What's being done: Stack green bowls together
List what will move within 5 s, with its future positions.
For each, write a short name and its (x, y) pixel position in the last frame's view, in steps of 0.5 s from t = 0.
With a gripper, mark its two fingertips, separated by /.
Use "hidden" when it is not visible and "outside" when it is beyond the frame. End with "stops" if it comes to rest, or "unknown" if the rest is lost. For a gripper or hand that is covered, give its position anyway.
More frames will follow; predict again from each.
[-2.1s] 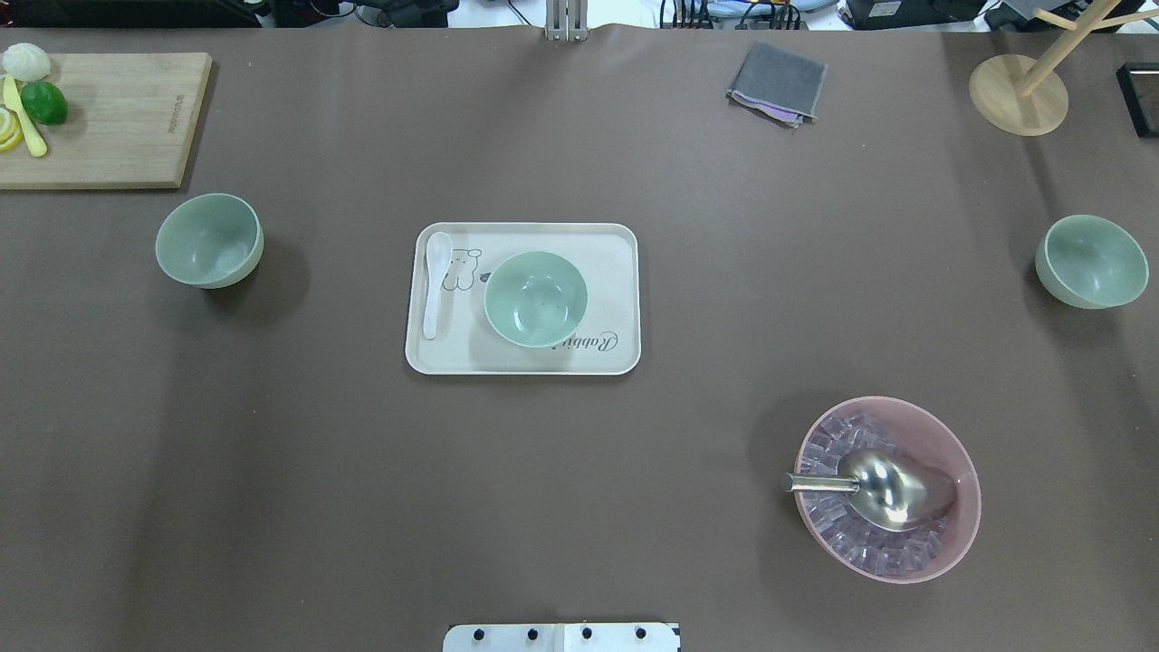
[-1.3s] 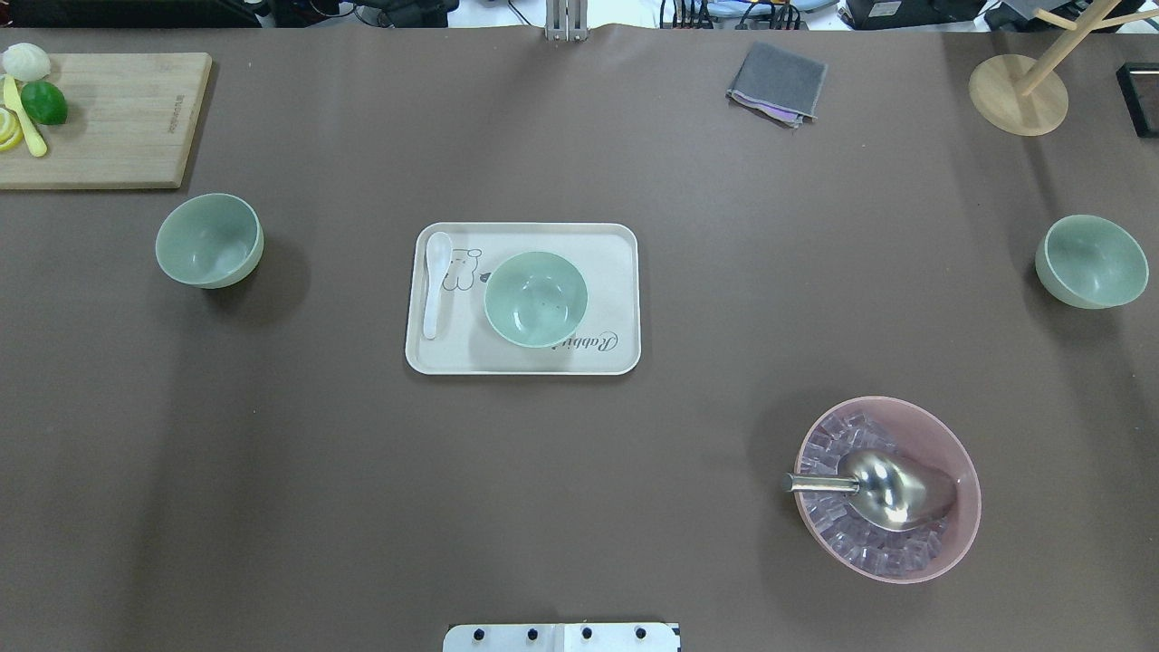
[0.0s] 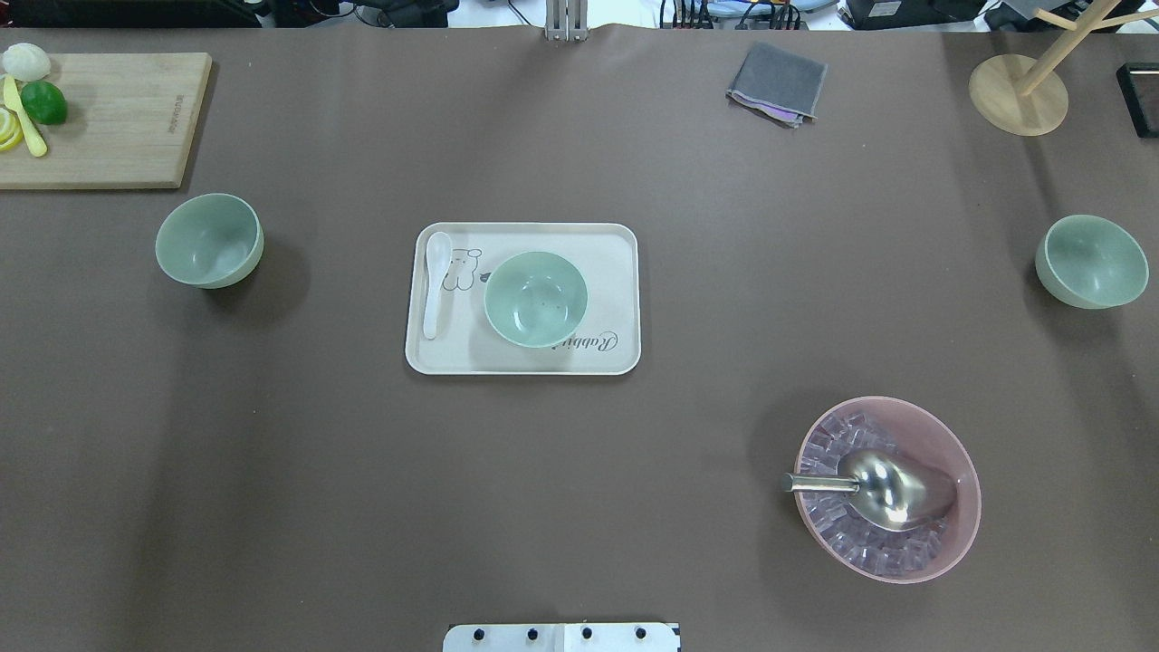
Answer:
green bowl: (1090, 263) (1090, 263) (1090, 263) (1090, 263) (1090, 263) (1090, 263) (1090, 263) (1090, 263) (1088, 261) (1061, 236) (994, 188)
robot's left gripper: outside outside outside outside outside outside outside/(36, 266) outside/(54, 260) outside/(60, 262) (41, 282)/(109, 276) (100, 294)/(165, 292)
robot's right gripper: outside outside outside outside outside outside (1119, 236)/outside (1102, 253)/(1155, 243) (1110, 261)/(1135, 258) (1104, 239)/(1107, 239) (1032, 190)/(1035, 190)

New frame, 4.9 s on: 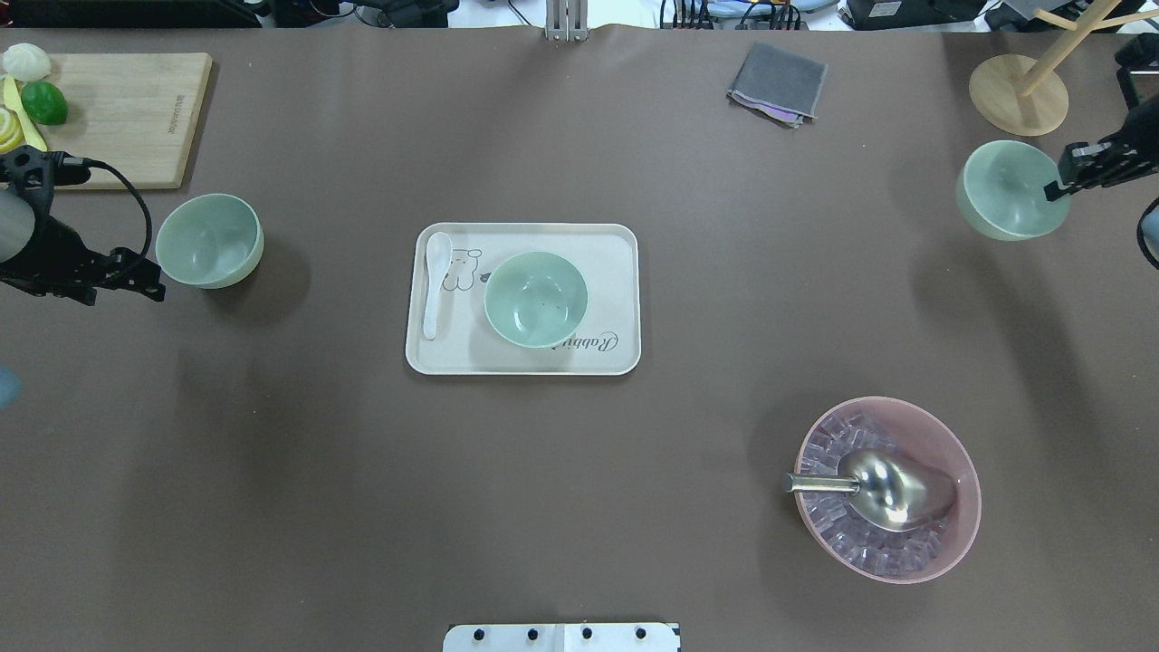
green bowl: (1012, 190) (895, 177) (790, 190) (715, 219) (652, 247) (588, 270) (546, 284) (535, 280) (531, 281) (538, 295) (538, 295)
green bowl: (210, 241) (210, 241) (210, 241) (210, 241) (216, 241) (234, 240) (252, 229) (269, 217) (284, 206) (310, 187) (415, 208)
robot's left gripper: (92, 297)/(157, 294) (126, 283)/(184, 281) (130, 268)/(185, 265) (137, 259)/(187, 254) (161, 256)/(179, 254) (187, 247)/(190, 247) (203, 238)/(206, 238) (222, 229)/(224, 228) (234, 223)/(236, 222) (263, 210)/(266, 209) (371, 232)/(374, 231)
robot's right gripper: (1049, 195)/(1052, 195) (935, 188)/(938, 188) (824, 206)/(826, 207) (758, 238)/(761, 239) (695, 269)/(698, 270) (632, 291)/(635, 292) (594, 303)/(597, 304) (582, 297)/(585, 298) (577, 295)/(581, 296) (564, 279)/(610, 297) (694, 201)/(757, 231)

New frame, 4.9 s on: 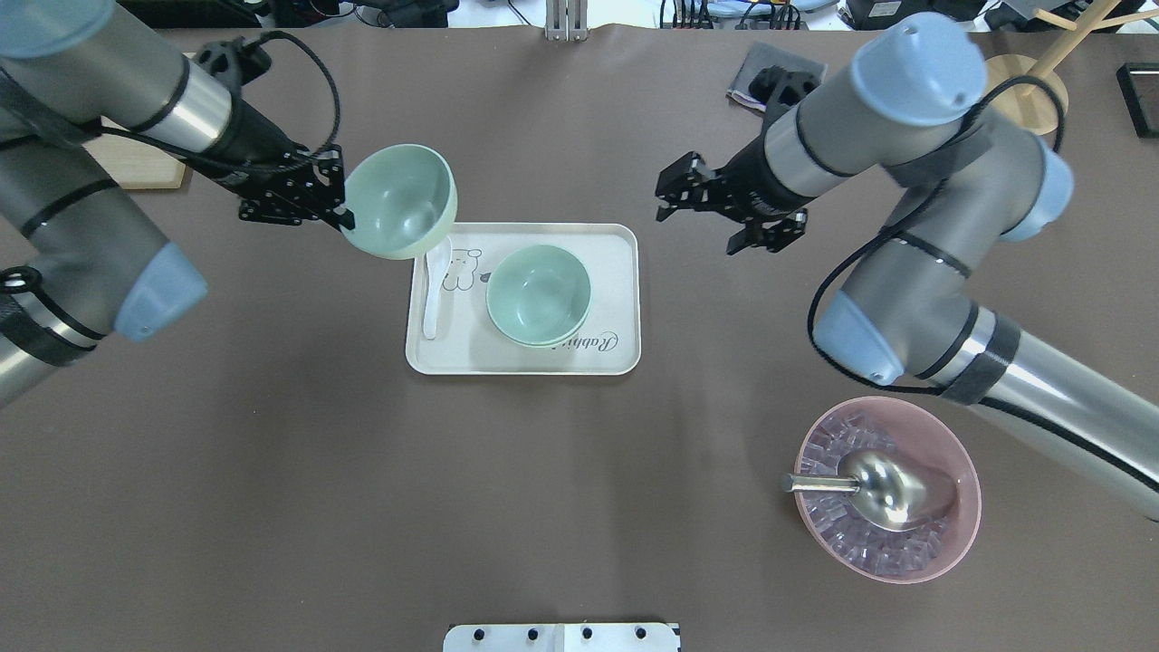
green bowl: (398, 201) (505, 243) (529, 257) (542, 267) (541, 276) (538, 284) stops
robot's left gripper: (349, 225)/(352, 223) (459, 265)/(461, 264) (483, 274)/(486, 273) (489, 285)/(492, 284) (468, 296)/(508, 282) (382, 247)/(446, 222) (187, 191)/(247, 193) outside/(0, 192) outside outside outside
robot's right gripper: (665, 214)/(728, 244) (851, 157)/(911, 182) (922, 160)/(981, 179) (949, 157)/(1009, 174) (951, 155)/(1011, 173) (978, 148)/(1038, 163) (1059, 157)/(1121, 157) (1142, 169)/outside outside outside outside

